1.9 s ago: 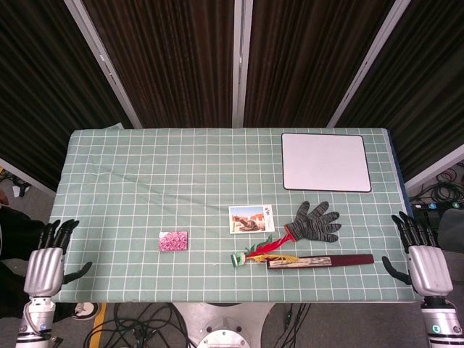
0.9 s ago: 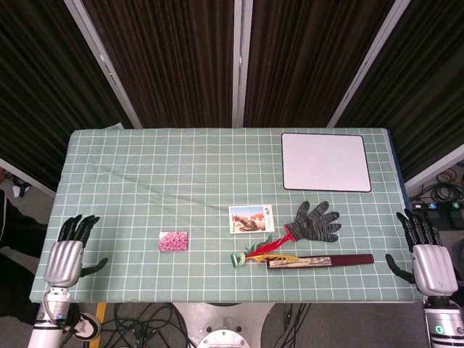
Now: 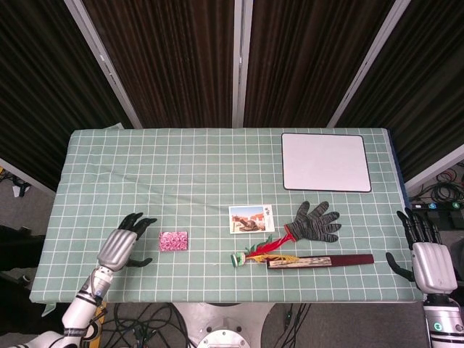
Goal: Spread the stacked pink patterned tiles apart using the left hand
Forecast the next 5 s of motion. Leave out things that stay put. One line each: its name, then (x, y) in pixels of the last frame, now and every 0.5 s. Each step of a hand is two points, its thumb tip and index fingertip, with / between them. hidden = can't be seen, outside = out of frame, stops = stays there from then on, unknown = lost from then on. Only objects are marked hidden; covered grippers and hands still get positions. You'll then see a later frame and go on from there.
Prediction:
pink patterned tile: (173, 241) (173, 241) (173, 241) (173, 241) (173, 241) (173, 240) (173, 239) (162, 233) (141, 225) (145, 226) (145, 226)
left robot hand: (152, 259)/(157, 220) (167, 257)/(173, 219) (175, 259)/(181, 222) (176, 256)/(181, 221) (175, 251)/(180, 220) (175, 250)/(180, 221) (175, 249)/(180, 221) (163, 244)/(167, 215) (144, 235)/(145, 207) (147, 237)/(148, 206) (160, 244)/(163, 211)

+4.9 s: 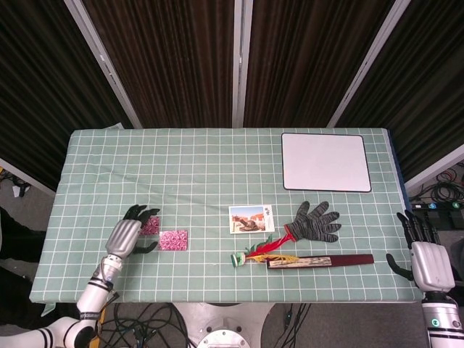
pink patterned tile: (173, 241) (173, 241) (173, 241) (173, 241) (173, 241) (173, 241) (173, 241) (173, 240) (173, 236) (175, 229) (185, 219)
left robot hand: (157, 242)/(160, 210) (172, 249)/(176, 217) (174, 253)/(179, 221) (174, 253)/(179, 221) (175, 252)/(180, 220) (175, 251)/(181, 220) (175, 251)/(181, 220) (175, 250)/(180, 220) (174, 246)/(179, 215) (176, 239)/(182, 208) (188, 228)/(194, 199)

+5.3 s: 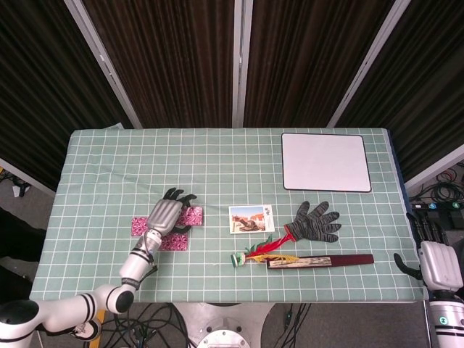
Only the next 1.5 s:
left robot hand: (191, 225)/(196, 197) (182, 223)/(187, 191) (152, 226)/(155, 191) (123, 234)/(123, 197)

